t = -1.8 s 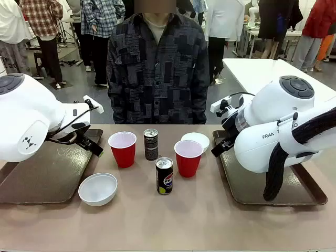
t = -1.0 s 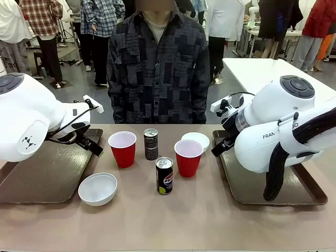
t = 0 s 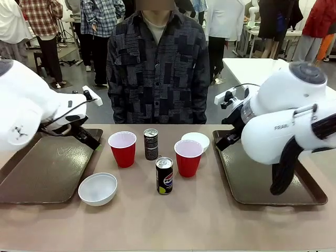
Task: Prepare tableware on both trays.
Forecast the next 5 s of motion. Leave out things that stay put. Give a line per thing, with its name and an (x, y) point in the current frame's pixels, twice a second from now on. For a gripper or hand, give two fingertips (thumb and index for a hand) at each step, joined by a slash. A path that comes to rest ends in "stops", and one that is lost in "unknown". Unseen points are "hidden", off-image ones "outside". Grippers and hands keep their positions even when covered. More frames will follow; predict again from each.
red plastic cup: (188, 158) (188, 158) (188, 158) (188, 158) (188, 158) (188, 158) (188, 158) (188, 158) (188, 158) (188, 158) (186, 149)
robot's left gripper: (99, 149)/(83, 137) (67, 153)/(53, 138) (31, 158)/(14, 141) (39, 160)/(23, 144) (46, 164)/(32, 151) outside outside outside outside outside outside
robot's right gripper: (237, 137)/(219, 149) (271, 150)/(250, 160) (291, 157)/(268, 168) (291, 159)/(267, 169) (289, 166)/(267, 174) (327, 170)/(311, 166) outside outside outside outside outside

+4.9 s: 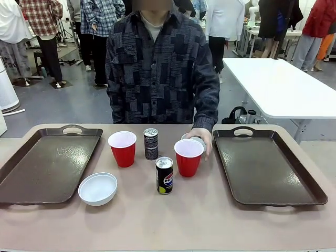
red plastic cup: (188, 158) (174, 113) (160, 69) (159, 47) (191, 69) (260, 124) (265, 134) stops
hand on the right: (185, 139)/(207, 155) (178, 102)/(180, 115) (172, 66)/(153, 75) (175, 47)/(148, 52) (198, 65)/(191, 68) (245, 117)/(273, 123) (248, 123)/(275, 122) outside outside outside outside
robot's left gripper: outside outside outside outside (72, 155)/(47, 146) (83, 159)/(58, 153) (84, 160)/(60, 155) (95, 174)/(72, 167) (96, 184)/(76, 177) (97, 188)/(80, 181) (94, 185)/(84, 182)

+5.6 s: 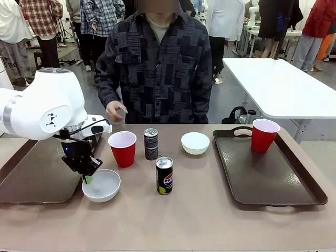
red plastic cup: (123, 149) (122, 150) (110, 144) (98, 138) (74, 138) (47, 140) (41, 141) stops
white bowl: (101, 185) (74, 164) (54, 157) (33, 149) (27, 158) (24, 171) (33, 164) (44, 156) (50, 156) (53, 170) (54, 173)
hand on the left: (127, 112)/(122, 119) (131, 140)/(111, 155) (122, 136)/(99, 148) (112, 132)/(86, 141) (90, 134)/(66, 138) (65, 137)/(42, 136) outside outside outside outside outside
robot's left gripper: (88, 183)/(88, 183) (60, 163)/(59, 163) (19, 154)/(18, 154) (13, 149)/(12, 150) (13, 170)/(12, 170) (6, 173)/(4, 173) (15, 164)/(14, 164) (33, 158)/(32, 158) (35, 156)/(34, 156) (39, 170)/(38, 170) (48, 172)/(30, 172)

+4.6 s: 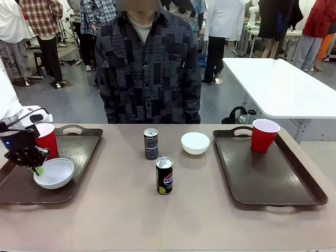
black Pepsi can: (164, 175) (164, 175) (164, 175) (164, 175) (164, 175) (164, 175) (164, 175) (164, 174) (162, 151) (155, 73) (153, 57)
hand on the right: outside outside outside outside outside (177, 123)/(182, 131) (163, 158)/(173, 170) (156, 168)/(164, 181) (153, 149)/(160, 159) (147, 82)/(149, 84) (152, 62)/(144, 64)
robot's left gripper: (40, 173)/(39, 173) (47, 173)/(32, 173) (39, 166)/(12, 165) (25, 155)/outside (24, 157)/outside (27, 149)/outside (7, 131)/outside outside outside outside outside

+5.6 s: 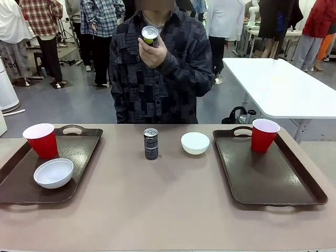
black Pepsi can: (151, 38) (179, 86) (239, 134) (243, 149) stops
hand on the right: (159, 38)/(139, 39) (170, 78)/(175, 80) (229, 132)/(245, 132) (233, 145)/(247, 144) (224, 121)/(232, 121) outside outside outside outside outside outside
robot's right gripper: outside outside/(318, 137) (325, 151)/(303, 145) outside outside (335, 163)/(313, 158) (294, 158)/(270, 156) (300, 157)/(276, 154) (259, 136)/(234, 139) (225, 120)/(202, 124) (221, 120)/(199, 125)

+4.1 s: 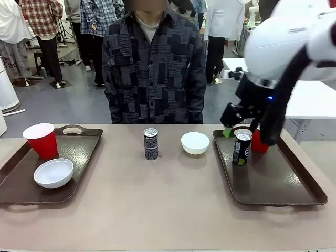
black Pepsi can: (151, 144) (151, 144) (151, 144) (151, 142) (150, 131) (150, 120) (145, 71) (143, 46) (126, 66) (92, 111) (78, 132)
hand on the left: outside outside outside (139, 118)/(136, 122) (147, 115)/(144, 123) (155, 113)/(152, 123) (156, 73)/(145, 76) (155, 47)/(135, 46) (136, 63)/(120, 66) (100, 104)/(87, 110) (86, 128)/(70, 130)
robot's right gripper: (252, 132)/(227, 136) (221, 120)/(199, 125) (221, 121)/(199, 125) (211, 136)/(191, 140) (215, 137)/(195, 142) (239, 138)/(219, 145) (237, 142)/(217, 149) (237, 138)/(217, 145) (226, 123)/(205, 126) (219, 121)/(198, 122) (219, 122)/(199, 123)

